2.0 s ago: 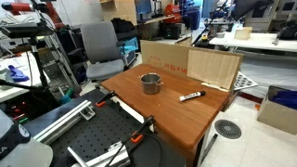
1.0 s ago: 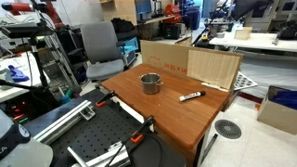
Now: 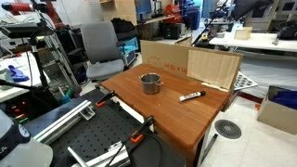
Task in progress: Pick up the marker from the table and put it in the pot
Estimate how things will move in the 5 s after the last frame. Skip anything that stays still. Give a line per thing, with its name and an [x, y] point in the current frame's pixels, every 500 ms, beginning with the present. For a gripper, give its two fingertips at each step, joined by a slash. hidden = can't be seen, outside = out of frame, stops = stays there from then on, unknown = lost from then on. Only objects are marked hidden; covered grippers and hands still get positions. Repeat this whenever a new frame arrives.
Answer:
gripper: outside outside outside outside [190, 32]/[176, 23] [205, 50]/[191, 40] [208, 64]/[195, 54] [207, 78]/[195, 68] [214, 85]/[202, 75] [211, 93]/[200, 84] [208, 99]/[198, 91]

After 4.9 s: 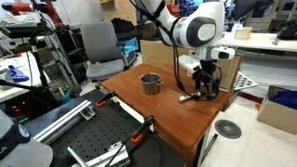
white marker with black cap: [193, 96] [193, 96] [194, 92] [194, 80] [183, 63] [164, 65] [160, 67] [158, 71] [157, 75] [155, 77] [155, 77]
gripper: [209, 99]/[198, 90] [208, 98]/[202, 93] [207, 94]/[204, 92] [210, 80]/[207, 78] [201, 59]/[198, 57] [179, 60]/[176, 58] [170, 61]/[167, 60] [172, 62]/[169, 60] [168, 66]/[165, 64] [166, 66]/[163, 64] [169, 70]/[162, 66]

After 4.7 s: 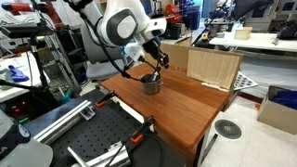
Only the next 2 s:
gripper: [167, 67]/[163, 65] [170, 70]/[161, 65] [165, 65]/[156, 59] [153, 55]/[143, 47] [151, 56]/[142, 48]

